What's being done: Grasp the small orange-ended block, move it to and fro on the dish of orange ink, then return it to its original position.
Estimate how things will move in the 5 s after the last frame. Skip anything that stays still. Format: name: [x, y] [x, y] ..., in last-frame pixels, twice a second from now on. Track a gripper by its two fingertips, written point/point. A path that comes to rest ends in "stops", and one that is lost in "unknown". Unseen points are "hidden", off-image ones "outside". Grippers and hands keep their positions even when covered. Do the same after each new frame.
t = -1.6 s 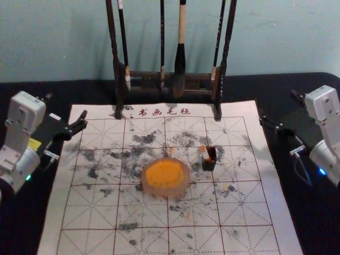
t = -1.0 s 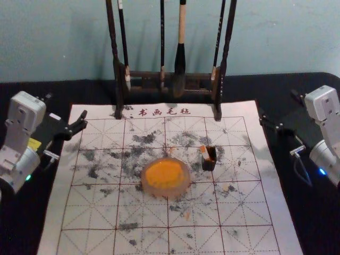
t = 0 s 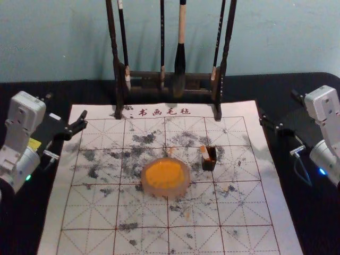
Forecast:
orange-ended ink stick: [206, 156] [206, 156] [206, 156] [206, 156] [206, 156] [206, 156] [206, 156] [206, 156] [207, 156] [206, 153] [206, 145]
robot's right gripper: [261, 108]/[292, 91] [260, 113]/[291, 96] [233, 147]/[262, 125] [204, 172]/[231, 146] [190, 161]/[217, 137] [189, 157]/[216, 134] [190, 156]/[214, 135] [196, 151]/[208, 140] [201, 148]/[205, 144] [202, 146]/[207, 142] [213, 129]/[217, 126]

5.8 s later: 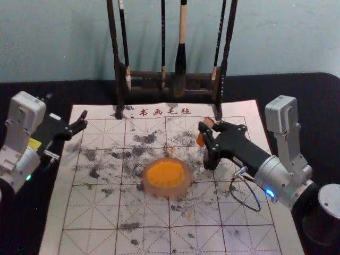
orange-ended ink stick: [205, 132] [178, 148] [171, 156] [169, 155] [167, 155] [166, 157] [169, 157] [173, 158] [173, 163] [166, 167] [158, 166]
robot's right gripper: [201, 122]/[205, 119] [175, 139]/[179, 135] [167, 148]/[170, 144] [163, 144]/[167, 141] [162, 147]/[165, 144] [161, 149]/[165, 145] [165, 148]/[168, 145] [169, 150]/[172, 146] [169, 156]/[172, 152] [161, 160]/[164, 156] [153, 159]/[156, 155]

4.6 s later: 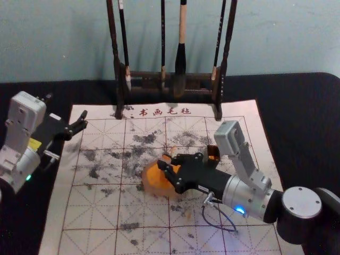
orange-ended ink stick: [165, 168] [157, 166] [155, 160] [163, 159] [171, 158] [177, 159] [173, 167] [161, 169] [158, 164] [160, 159] [168, 157]
robot's right gripper: [159, 161]/[162, 157] [151, 158]/[155, 154] [150, 151]/[153, 148] [159, 147]/[162, 144] [169, 147]/[172, 143] [173, 151]/[176, 148] [168, 160]/[171, 156] [157, 161]/[160, 157] [151, 156]/[155, 152] [155, 150]/[158, 147] [164, 147]/[168, 143]

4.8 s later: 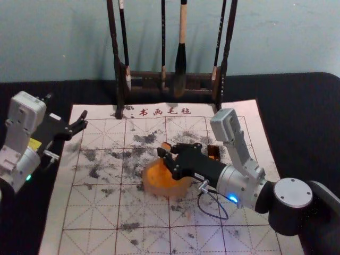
orange-ended ink stick: [164, 157] [173, 157] [174, 163] [167, 163] [160, 163] [161, 160] [166, 153] [170, 143] [183, 128] [200, 133] [216, 139]
robot's right gripper: [160, 147]/[163, 144] [169, 148]/[172, 145] [171, 156]/[174, 153] [163, 162]/[167, 159] [153, 158]/[157, 155] [155, 150]/[158, 147] [162, 145]/[165, 142] [164, 133]/[168, 130] [183, 114]/[187, 111] [214, 120]/[218, 117] [222, 129]/[227, 127]

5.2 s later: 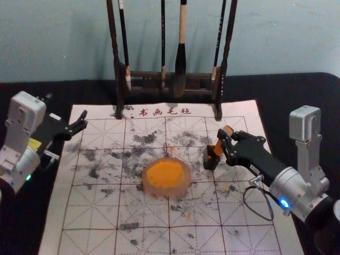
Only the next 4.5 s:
orange-ended ink stick: [223, 141] [221, 144] [218, 147] [216, 149] [215, 150] stops
robot's right gripper: [221, 129]/[226, 127] [219, 133]/[223, 131] [216, 136]/[221, 134] [213, 140]/[217, 138] [213, 140]/[217, 138] [210, 140]/[219, 136] [203, 144]/[225, 132] [200, 143]/[228, 128] [229, 110]/[261, 98] [232, 119]/[263, 108]

